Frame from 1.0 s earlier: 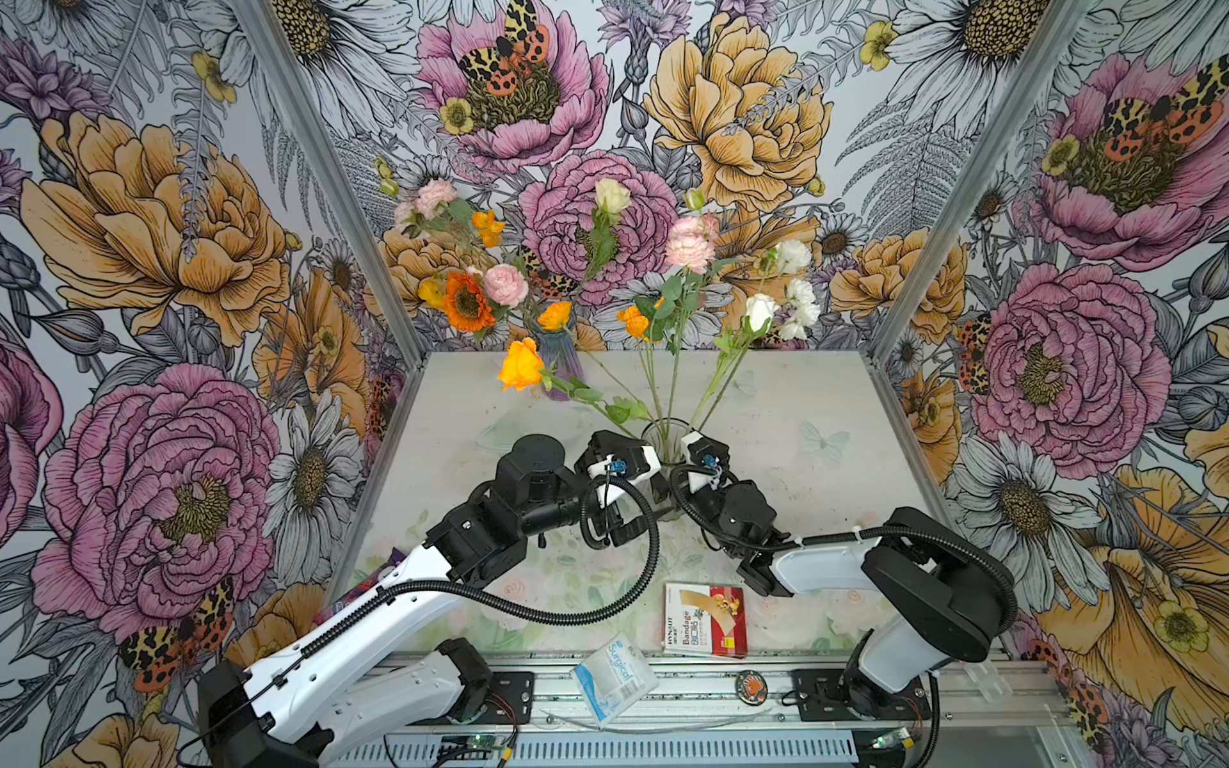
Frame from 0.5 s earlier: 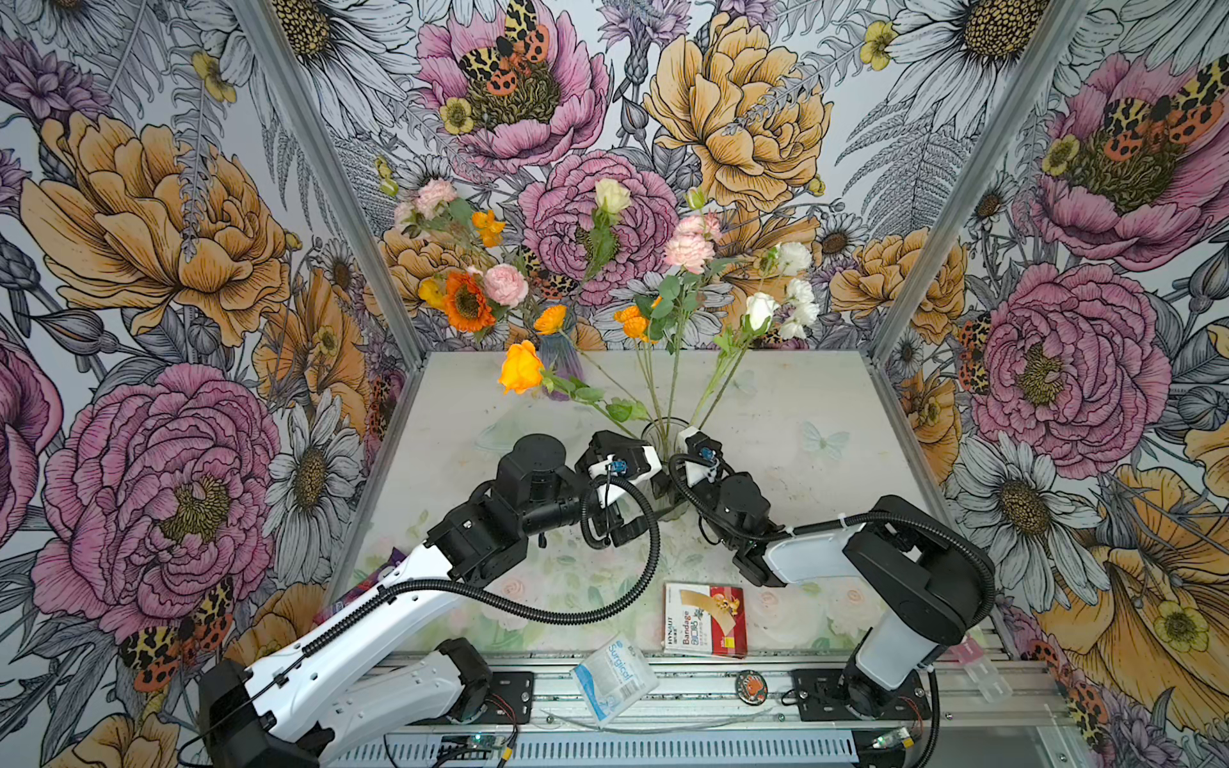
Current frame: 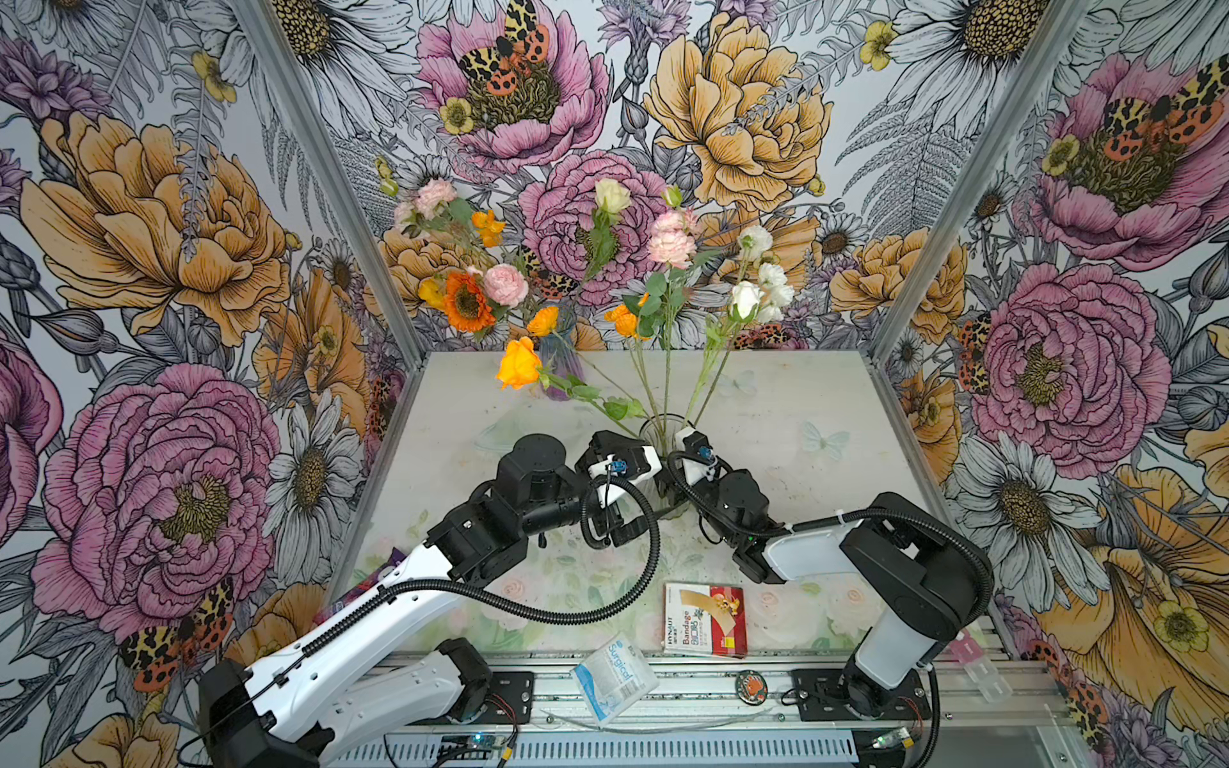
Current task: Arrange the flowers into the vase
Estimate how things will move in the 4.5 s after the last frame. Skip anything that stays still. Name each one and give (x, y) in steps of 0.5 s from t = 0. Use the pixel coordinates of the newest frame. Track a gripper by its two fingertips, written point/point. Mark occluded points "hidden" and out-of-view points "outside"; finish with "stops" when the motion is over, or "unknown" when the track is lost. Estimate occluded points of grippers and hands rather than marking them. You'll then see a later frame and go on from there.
clear glass vase with flowers: (666, 467) (688, 434) (704, 369) (707, 358) stops
robot's left gripper: (646, 445)/(670, 507) (646, 446)/(671, 507) (645, 445)/(669, 504) (642, 445)/(666, 500) (643, 447)/(667, 501) (642, 447)/(667, 502) (643, 448)/(667, 502) (632, 438)/(661, 488) (460, 394)/(521, 397) (433, 489)/(484, 472)
robot's right gripper: (649, 453)/(677, 437) (671, 416)/(701, 404) (693, 345)/(722, 339) (693, 339)/(721, 333) (691, 332)/(730, 326) (692, 335)/(735, 329) (704, 375)/(746, 368) (749, 403)/(798, 400) (812, 466)/(867, 478) (823, 474)/(877, 487)

